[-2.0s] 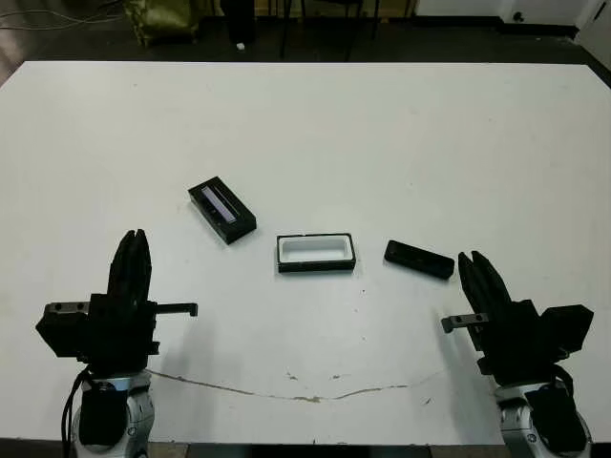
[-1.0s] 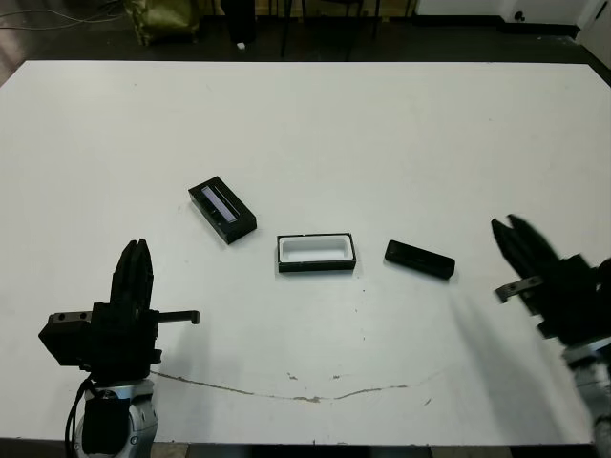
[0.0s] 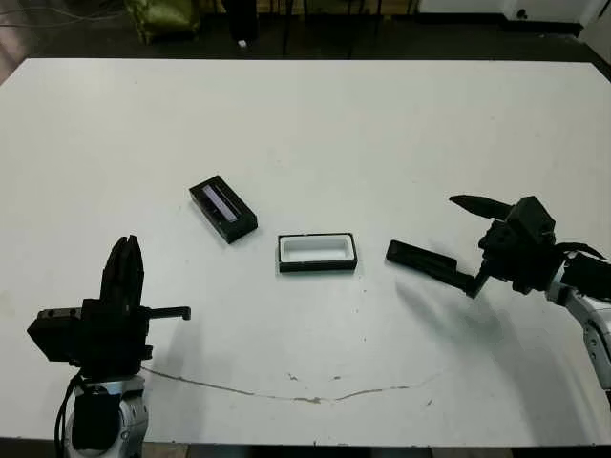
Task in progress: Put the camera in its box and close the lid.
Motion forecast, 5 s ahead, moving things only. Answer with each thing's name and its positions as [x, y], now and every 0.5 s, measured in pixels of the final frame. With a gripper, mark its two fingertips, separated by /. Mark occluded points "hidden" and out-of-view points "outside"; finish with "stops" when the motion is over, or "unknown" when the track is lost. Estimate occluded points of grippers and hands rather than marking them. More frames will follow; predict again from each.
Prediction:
left gripper: [123, 238]/[133, 236] [121, 236]/[131, 235] [118, 234]/[127, 233] [116, 234]/[125, 233] [115, 235]/[124, 233] [112, 235]/[122, 233] [111, 235]/[120, 233] stops
right gripper: [406, 257]/[450, 198] [412, 250]/[440, 211] [405, 259]/[429, 222] [402, 269]/[432, 218] [399, 265]/[420, 229] [392, 263]/[413, 228] [384, 268]/[404, 230] [389, 273]/[409, 238] [408, 272]/[431, 239] [409, 270]/[432, 237] [399, 272]/[421, 235]

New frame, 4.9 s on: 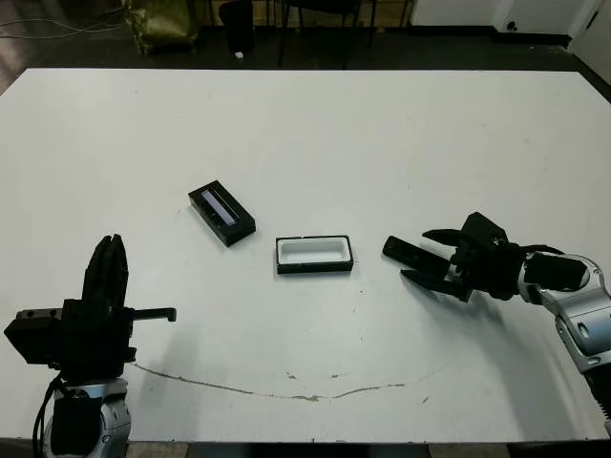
right gripper: [400, 272]/[422, 235] [396, 272]/[418, 237] [391, 277]/[409, 242] [387, 277]/[407, 242] [389, 276]/[411, 240] [391, 275]/[414, 237] [392, 274]/[416, 236] [392, 272]/[414, 236] [392, 271]/[412, 237] [398, 265]/[413, 240] [402, 262]/[414, 242]

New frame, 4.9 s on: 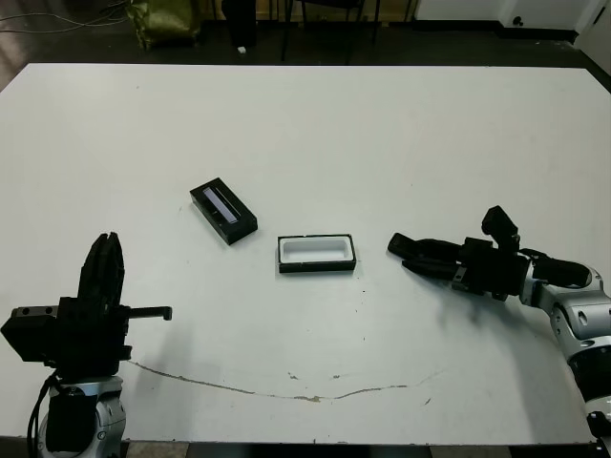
slim black camera: [422, 254] [421, 254] [421, 253] [406, 241] [392, 229] [377, 218] [360, 220] [343, 223] [330, 230] [322, 235] [319, 238]
left gripper: [104, 234]/[114, 233] [104, 234]/[114, 233] [104, 234]/[114, 233] [105, 236]/[114, 235] [105, 238]/[115, 237] [106, 239]/[116, 239] [108, 239]/[118, 238] [111, 239]/[120, 237] [112, 239]/[122, 237] [114, 241]/[123, 240] [116, 243]/[125, 242]
right gripper: [402, 262]/[414, 242] [402, 262]/[414, 242] [402, 260]/[413, 241] [388, 251]/[397, 230] [373, 241]/[382, 218] [359, 231]/[366, 206] [343, 235]/[348, 209] [326, 239]/[330, 212] [315, 246]/[318, 219] [309, 251]/[310, 224] [306, 254]/[307, 227]

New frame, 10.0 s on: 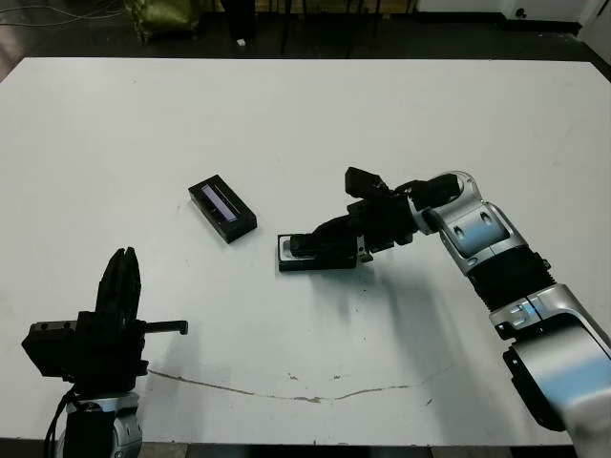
left gripper: [121, 249]/[131, 248] [125, 250]/[135, 249] [126, 251]/[136, 250] [127, 253]/[137, 251] [128, 255]/[137, 253] [122, 253]/[131, 251] [112, 245]/[121, 244] [112, 193]/[122, 195] [131, 132]/[142, 137] [201, 141]/[209, 140] [242, 157]/[249, 153]
right gripper: [312, 260]/[313, 233] [314, 258]/[309, 231] [318, 257]/[309, 232] [320, 261]/[312, 225] [322, 261]/[322, 200] [362, 228]/[388, 175] [422, 234]/[452, 211] [449, 240]/[467, 234] [454, 233]/[464, 229] [460, 233]/[471, 230] [462, 234]/[473, 231]

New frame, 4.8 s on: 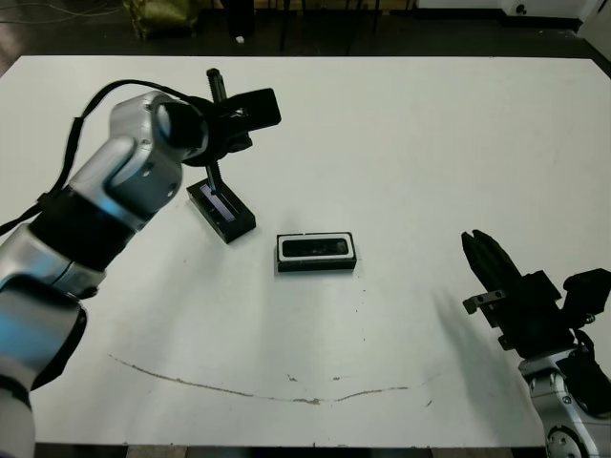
black box lid: [222, 210] [222, 210] [222, 210] [219, 210] [212, 211] [198, 213] [186, 214] [181, 214] stops
left gripper: [243, 146]/[250, 142] [240, 172]/[247, 168] [238, 196]/[245, 191] [235, 209]/[242, 204] [227, 219]/[234, 214] [212, 227]/[218, 222] [207, 230]/[214, 225] [220, 221]/[226, 216] [213, 179]/[221, 179] [171, 146]/[201, 160] [143, 187]/[204, 211]
right gripper: [463, 233]/[475, 230] [461, 235]/[472, 233] [459, 238]/[469, 235] [457, 241]/[467, 239] [455, 242]/[466, 240] [454, 242]/[465, 240] [453, 242]/[464, 239] [451, 243]/[462, 241] [448, 244]/[458, 241] [443, 241]/[454, 238] [441, 240]/[451, 238]

